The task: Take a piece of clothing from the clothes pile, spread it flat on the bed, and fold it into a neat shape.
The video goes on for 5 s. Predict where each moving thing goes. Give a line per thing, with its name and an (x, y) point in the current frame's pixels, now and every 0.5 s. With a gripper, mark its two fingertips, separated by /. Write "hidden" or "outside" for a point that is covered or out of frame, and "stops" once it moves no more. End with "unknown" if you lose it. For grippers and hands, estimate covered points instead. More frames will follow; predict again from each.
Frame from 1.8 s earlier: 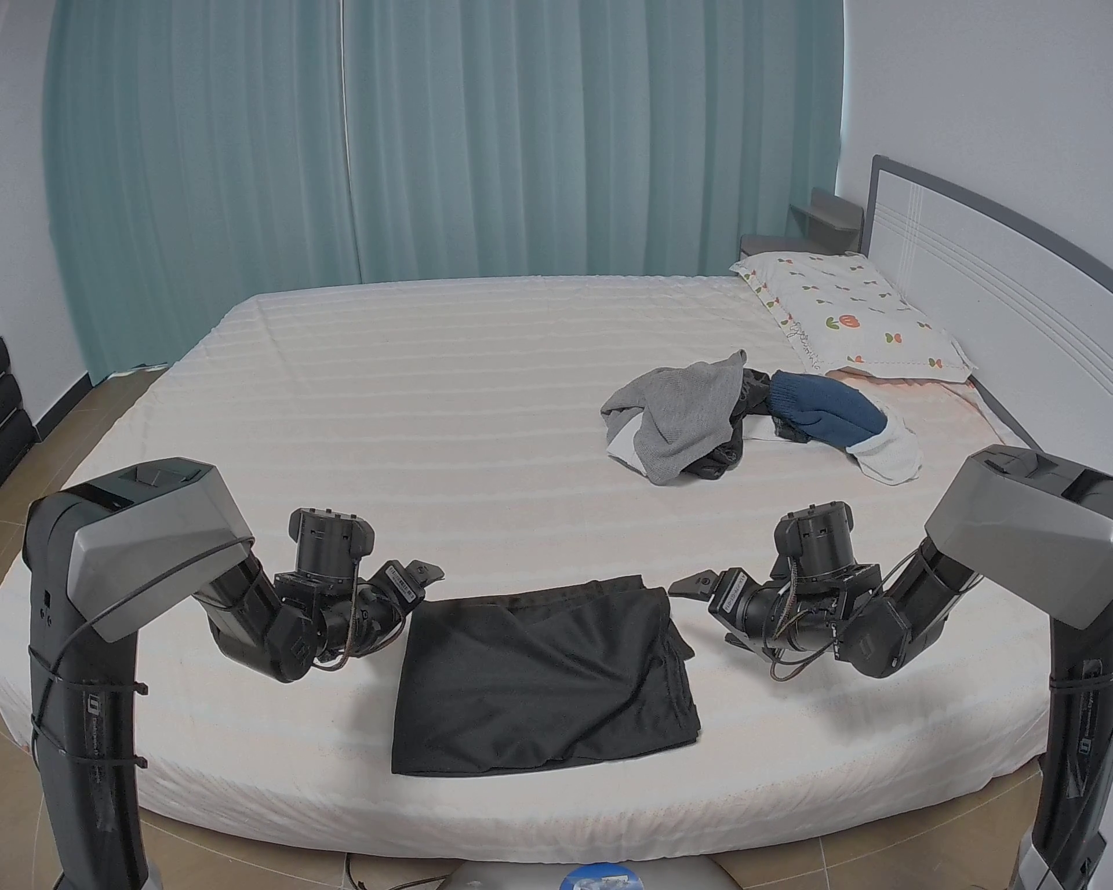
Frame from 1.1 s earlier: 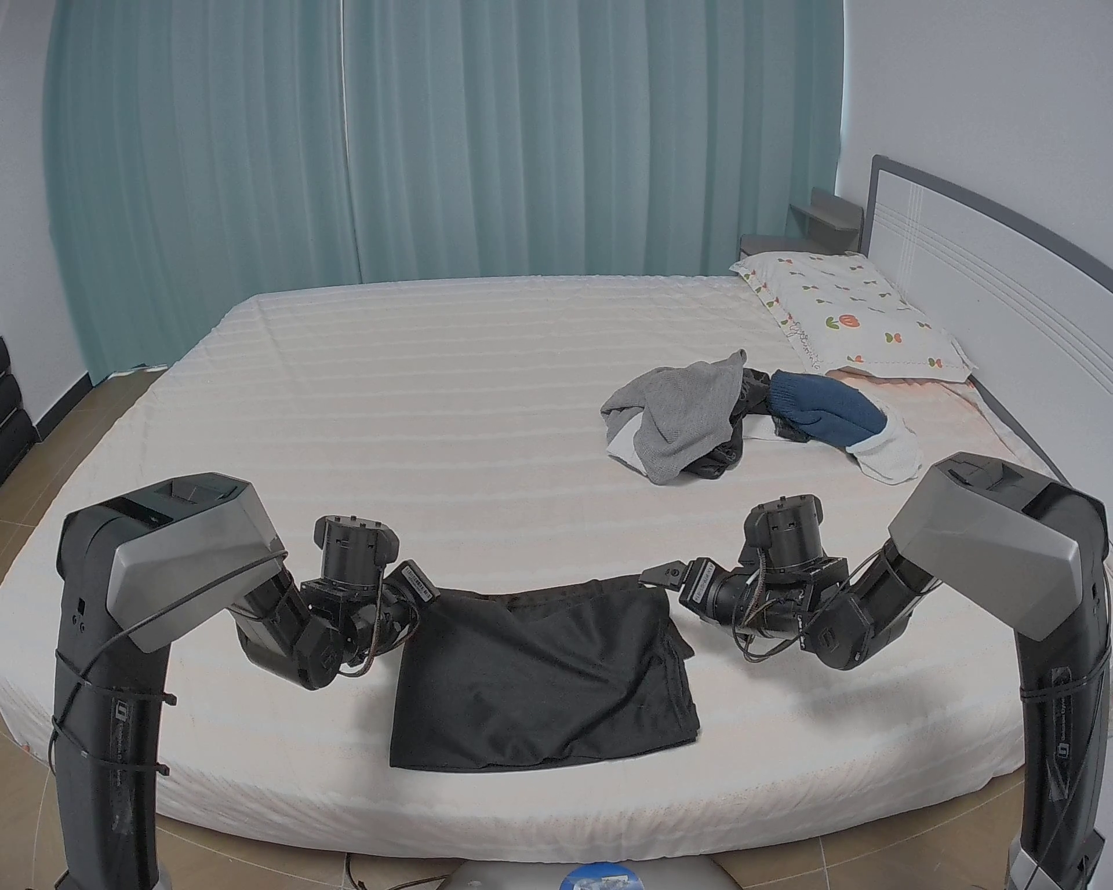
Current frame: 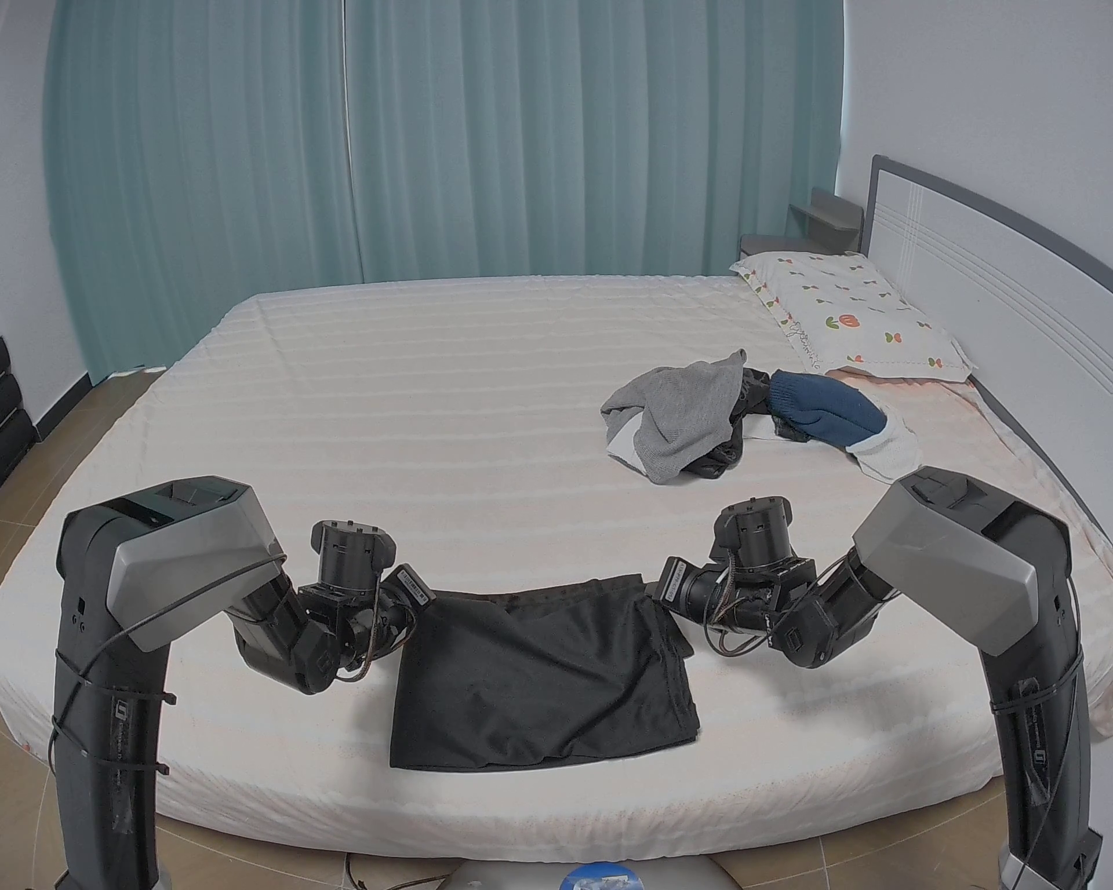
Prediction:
robot's left gripper: (412, 600)/(415, 597) (403, 602)/(406, 600) (399, 604)/(402, 601) (374, 625)/(424, 577) (372, 642)/(416, 588) (365, 641)/(407, 583) stops
robot's right gripper: (654, 578)/(658, 580) (677, 557)/(680, 559) (676, 553)/(679, 555) (651, 537)/(704, 571) (677, 620)/(733, 651) (653, 663)/(713, 685) (673, 680)/(687, 685) (697, 687)/(701, 688) (708, 698)/(711, 699) (716, 703)/(720, 703) (684, 670)/(744, 683)

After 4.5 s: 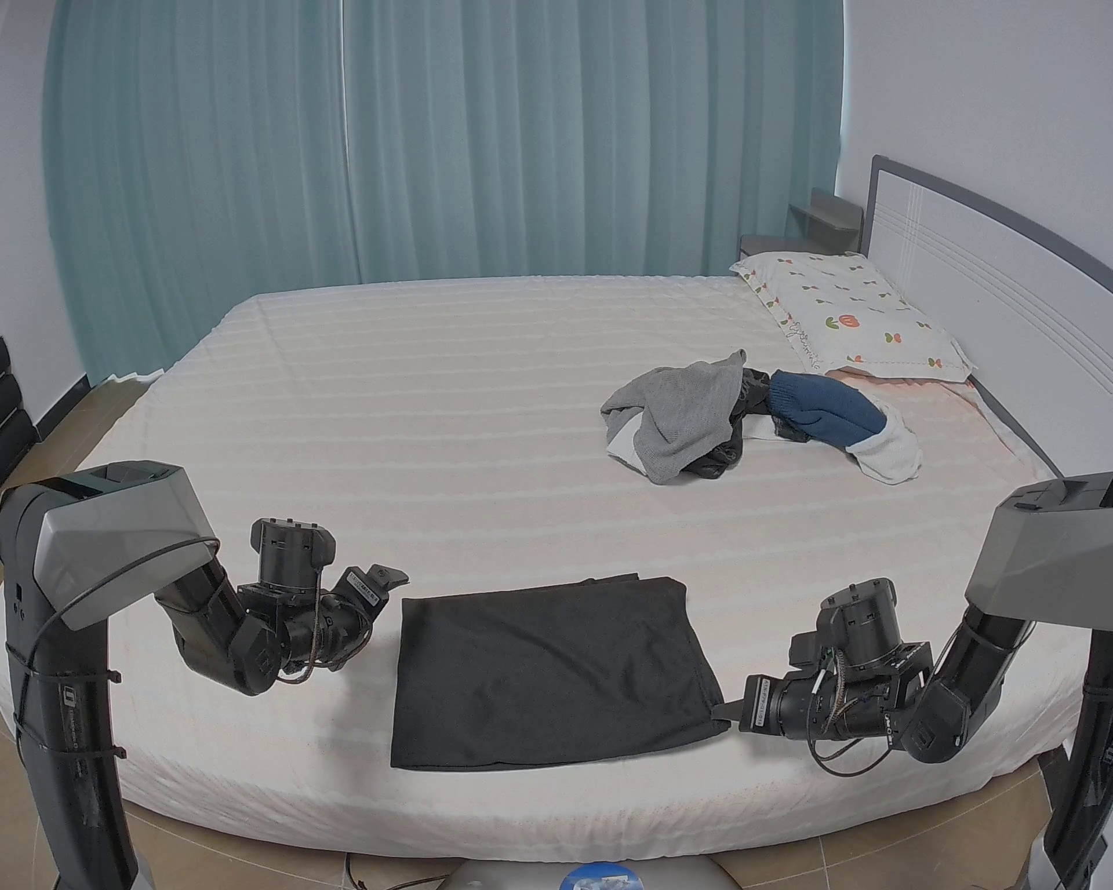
robot's left gripper: (363, 638)/(404, 580) (363, 638)/(404, 580) (363, 638)/(404, 580) (364, 638)/(405, 581) (367, 638)/(409, 581) (389, 622)/(435, 569) (392, 620)/(444, 575) (413, 599)/(416, 596) (400, 596)/(403, 593) (400, 597)/(403, 594) (376, 621)/(423, 571)
robot's right gripper: (716, 703)/(720, 703) (684, 670)/(744, 683) (658, 582)/(712, 613) (657, 565)/(689, 586) (680, 566)/(683, 568) (679, 562)/(681, 564) (677, 561)/(679, 563) (677, 561)/(679, 563) (675, 553)/(678, 555) (674, 553)/(680, 558) (661, 550)/(711, 587)

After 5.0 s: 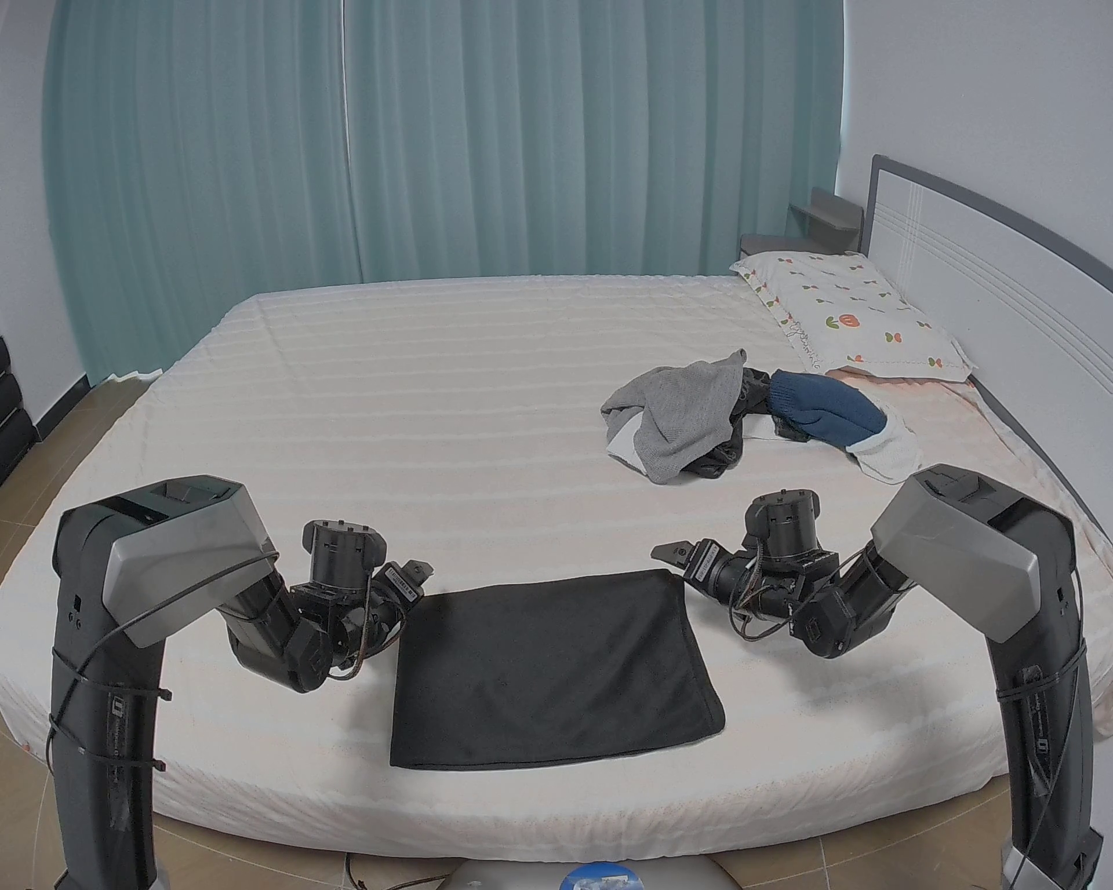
robot's left gripper: (376, 621)/(423, 571) (365, 627)/(406, 570) (360, 627)/(400, 569) (361, 626)/(400, 569) (361, 633)/(401, 577) (377, 662)/(433, 622) (396, 677)/(457, 647) (424, 666)/(428, 664) (422, 655)/(425, 653) (418, 652)/(421, 650) (412, 652)/(416, 650)
robot's right gripper: (661, 550)/(711, 587) (679, 663)/(735, 689) (686, 702)/(723, 715) (708, 712)/(711, 713) (693, 696)/(753, 717) (741, 628)/(781, 677) (748, 637)/(788, 686) (749, 640)/(789, 689) stops

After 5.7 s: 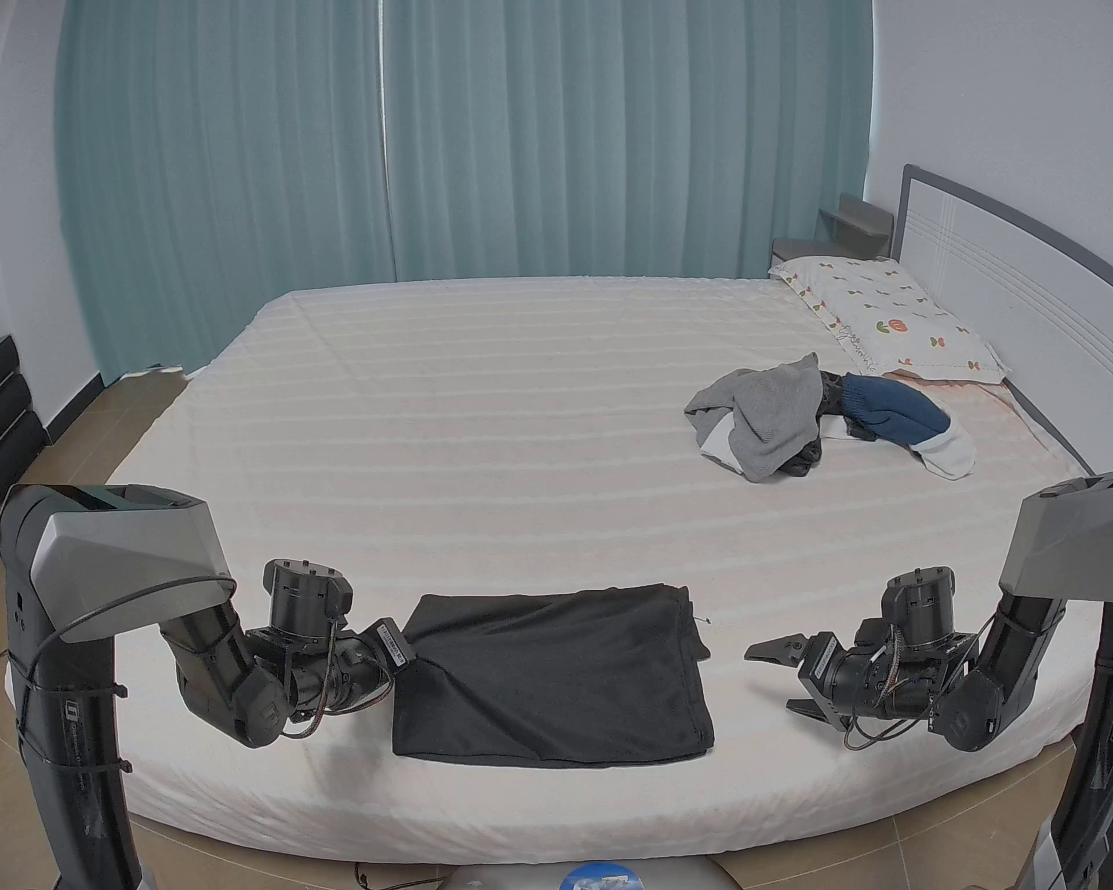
black folded garment: (553, 678) (553, 683) (554, 691) (556, 699) stops
robot's left gripper: (404, 655)/(408, 652) (401, 665)/(405, 662) (406, 680)/(409, 678) (413, 688)/(417, 686) (383, 702)/(446, 665) (337, 673)/(400, 631) (236, 610)/(296, 557) (83, 599)/(140, 566) outside outside/(3, 697) outside/(32, 705)
robot's right gripper: (752, 645)/(791, 694) (752, 645)/(791, 695) (752, 646)/(791, 695) (752, 645)/(791, 695) (753, 646)/(793, 695) (754, 646)/(801, 690) (837, 624)/(891, 652) (958, 657)/(1012, 655) (1046, 705)/(1096, 677) (1053, 744)/outside (1056, 737)/outside

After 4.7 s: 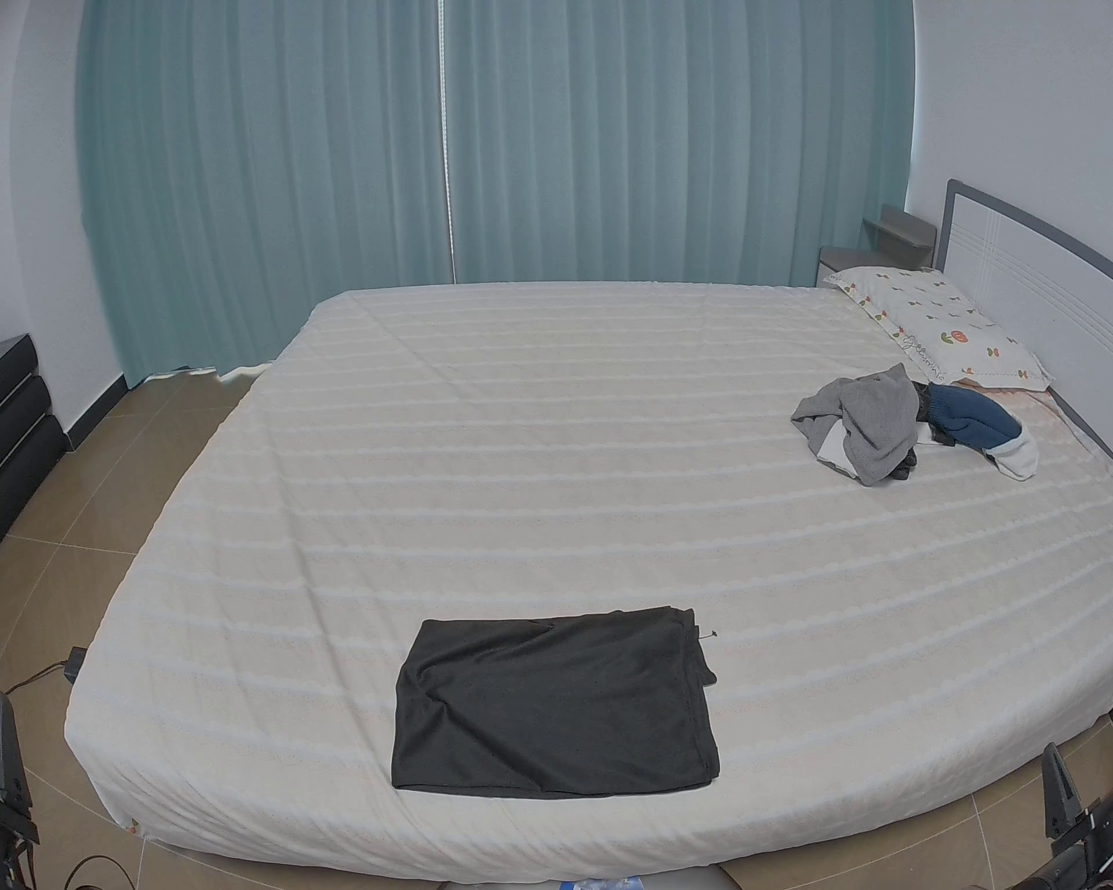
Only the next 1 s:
robot's left gripper: outside/(8, 695) (13, 726)/(78, 742) (55, 746)/(132, 784)
robot's right gripper: (1057, 737)/outside (1055, 738)/outside (1037, 757)/(1097, 716)

